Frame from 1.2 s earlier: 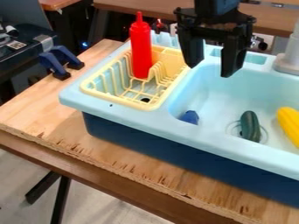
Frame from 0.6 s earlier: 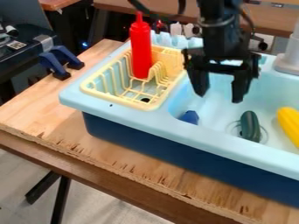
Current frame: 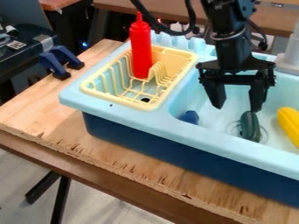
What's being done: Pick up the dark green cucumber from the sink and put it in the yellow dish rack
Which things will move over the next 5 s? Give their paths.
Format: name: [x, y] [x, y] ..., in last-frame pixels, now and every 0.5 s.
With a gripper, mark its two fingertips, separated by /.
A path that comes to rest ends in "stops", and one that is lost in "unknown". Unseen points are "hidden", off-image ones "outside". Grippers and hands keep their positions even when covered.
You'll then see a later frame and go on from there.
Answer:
dark green cucumber: [250, 127] [250, 127] [251, 127] [250, 120] [246, 108] [205, 76] [156, 56] [141, 69] [141, 87] [144, 94] [144, 96]
black robot gripper: [220, 108]/[255, 111] [226, 122]/[262, 128] [233, 132]/[265, 139] [237, 126]/[262, 132] [237, 112]/[257, 117] [196, 79]/[216, 85] [149, 59]/[167, 65] [135, 71]/[151, 76] [135, 89]/[151, 94] [133, 95]/[153, 101] [130, 88]/[156, 95]

